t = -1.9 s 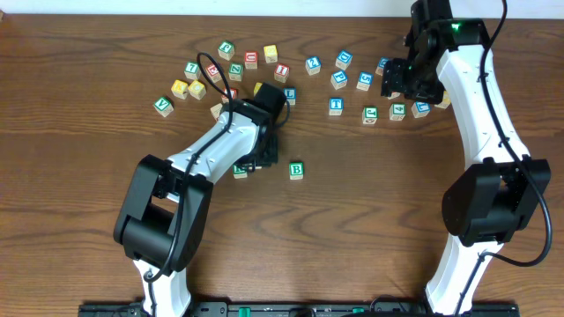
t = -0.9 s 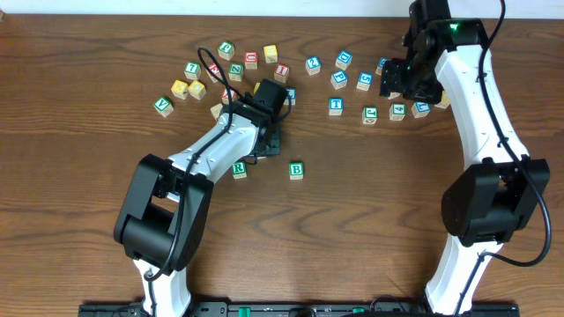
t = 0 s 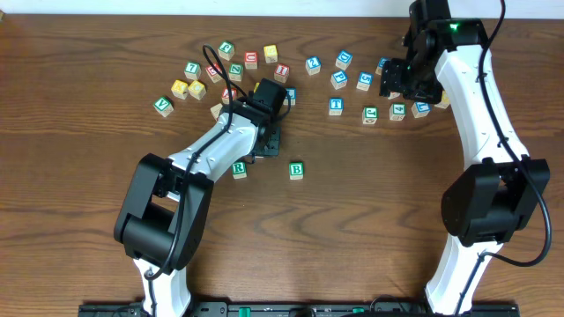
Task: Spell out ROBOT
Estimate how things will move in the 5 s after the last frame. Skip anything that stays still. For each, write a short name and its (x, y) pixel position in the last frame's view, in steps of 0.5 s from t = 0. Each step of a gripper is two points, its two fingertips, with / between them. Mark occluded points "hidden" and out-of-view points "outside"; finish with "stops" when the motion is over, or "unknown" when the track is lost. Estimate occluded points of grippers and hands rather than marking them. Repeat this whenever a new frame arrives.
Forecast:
green R block: (240, 170) (240, 170) (240, 170) (240, 170) (240, 170) (241, 168) (243, 162) (245, 155) (247, 149) stops
robot's left gripper: (256, 139)/(268, 140) (249, 139)/(270, 141) (235, 146)/(256, 142) (236, 158)/(254, 154) (236, 160)/(252, 157) (239, 158)/(250, 156) (244, 140)/(255, 139) (244, 140)/(255, 139) (243, 138)/(259, 138) (245, 135)/(262, 135) (294, 155)/(310, 156)

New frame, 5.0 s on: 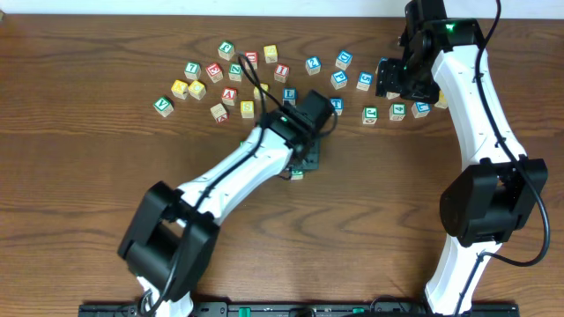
green B block: (296, 171) (296, 171) (295, 171) (289, 161) (281, 150) (277, 148) stops
robot's left gripper: (294, 155)/(310, 156) (291, 160)/(308, 159) (293, 162)/(306, 162) (287, 152)/(298, 152) (278, 139)/(290, 140) (276, 138)/(287, 139) (273, 138)/(284, 139) (270, 138)/(285, 138) (273, 118)/(289, 119) (234, 95)/(252, 94) (196, 55)/(215, 54)

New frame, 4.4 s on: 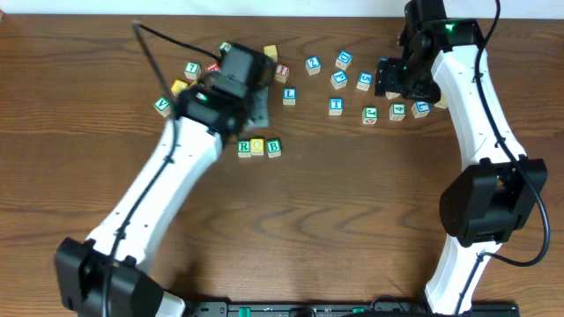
robot's left gripper: (253, 107)/(270, 107) (202, 55)/(222, 54) (175, 55)/(194, 54) (169, 46)/(188, 45) (174, 36)/(192, 35) (199, 36)/(215, 36) (204, 41)/(221, 42) (207, 51)/(223, 51) (217, 53)/(233, 53) (233, 46)/(252, 46) (245, 70)/(265, 70)

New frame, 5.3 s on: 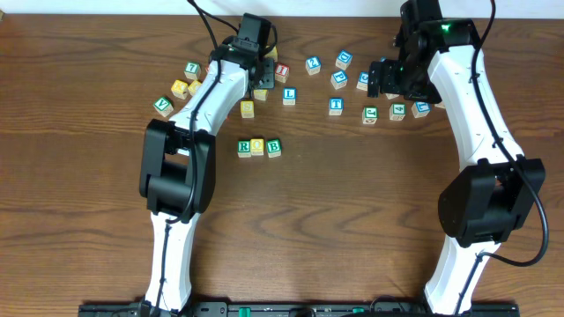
yellow O block: (261, 91) hidden hidden hidden (265, 94) (277, 106) (292, 134) (291, 141) (287, 145) (284, 145) (283, 147)
robot's left gripper: (247, 69)/(268, 69) (258, 79)/(277, 80) (261, 79)/(274, 80) (261, 80)/(272, 81) (260, 74)/(271, 75) (281, 98)/(293, 98) (290, 124)/(301, 123) (288, 130)/(299, 129) (285, 135)/(295, 134) (281, 135)/(292, 133) (279, 138)/(289, 137)

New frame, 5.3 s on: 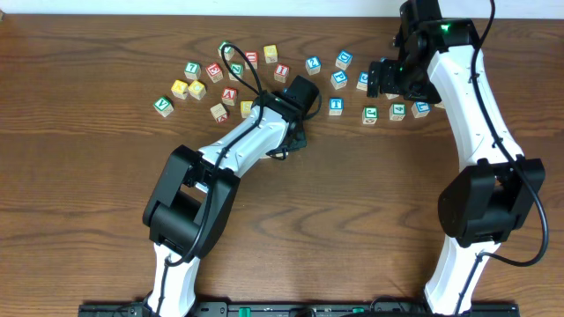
yellow O block: (282, 148) (281, 149) (281, 149) hidden hidden hidden hidden hidden hidden hidden (268, 148)
robot's left gripper: (279, 138)/(290, 136) (276, 140)/(291, 137) (277, 130)/(293, 129) (295, 134)/(308, 134) (293, 140)/(305, 140) (295, 137)/(307, 137) (293, 140)/(305, 140) (290, 142)/(302, 142) (282, 139)/(294, 138) (281, 138)/(293, 138) (257, 111)/(271, 110)

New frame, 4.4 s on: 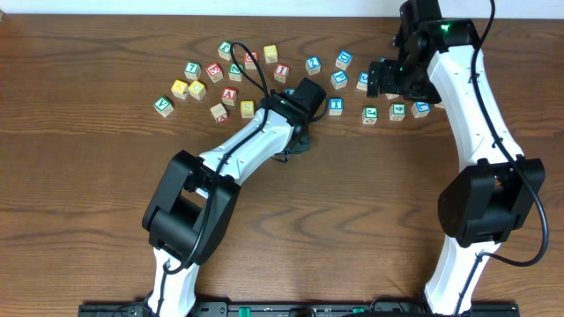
blue T block: (336, 107) (336, 107) (336, 107) (336, 107) (336, 107) (336, 107) (336, 107) (336, 107) (336, 107) (336, 108) (329, 117)
robot's left gripper: (281, 139)/(293, 138) (269, 116)/(282, 116) (189, 107)/(204, 103) (159, 114)/(174, 109) (163, 115)/(177, 110) stops
robot's right gripper: (372, 92)/(415, 97) (372, 92)/(415, 97) (370, 90)/(413, 96) (346, 84)/(385, 89) (311, 81)/(350, 77) (321, 87)/(354, 87) (323, 100)/(345, 101) (326, 99)/(343, 100) (329, 101)/(342, 101) (332, 105)/(343, 105) (330, 114)/(340, 113)

